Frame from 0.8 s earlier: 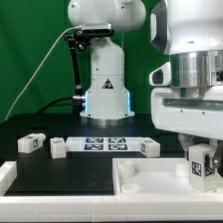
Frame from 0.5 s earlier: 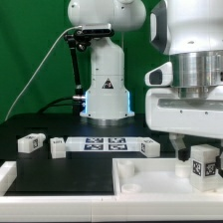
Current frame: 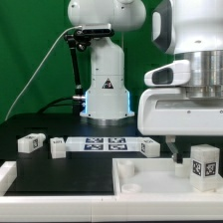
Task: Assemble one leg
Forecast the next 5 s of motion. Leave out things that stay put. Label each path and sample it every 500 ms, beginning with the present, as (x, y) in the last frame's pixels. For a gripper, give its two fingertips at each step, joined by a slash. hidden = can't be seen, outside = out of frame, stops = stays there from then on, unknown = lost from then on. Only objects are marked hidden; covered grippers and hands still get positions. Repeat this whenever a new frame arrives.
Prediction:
gripper: (183, 163)/outside (186, 163)/(221, 160) (195, 162)/(213, 161) (194, 162)/(214, 164) (196, 161)/(211, 165) (201, 160)/(206, 165) (193, 158)/(210, 168) (183, 159)/(221, 167) (181, 161)/outside (192, 162)/(217, 162) (196, 161)/(216, 163)

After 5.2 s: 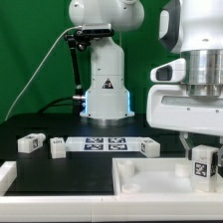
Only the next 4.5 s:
white table leg with tags: (205, 169) (205, 169) (205, 169) (205, 169) (205, 169) (205, 169) (200, 169) (189, 168) (180, 168) (180, 168)
white square tabletop: (167, 182) (167, 182) (167, 182) (167, 182) (167, 182) (167, 182) (162, 180) (153, 177) (147, 177) (147, 177)
gripper: (196, 161)/(215, 163) (200, 160)/(211, 165) (202, 160)/(207, 165) (193, 158)/(215, 168) (187, 160)/outside (185, 158)/outside (194, 160)/(214, 161) (179, 158)/(197, 162) (163, 154)/(190, 163) (161, 153)/(193, 165)

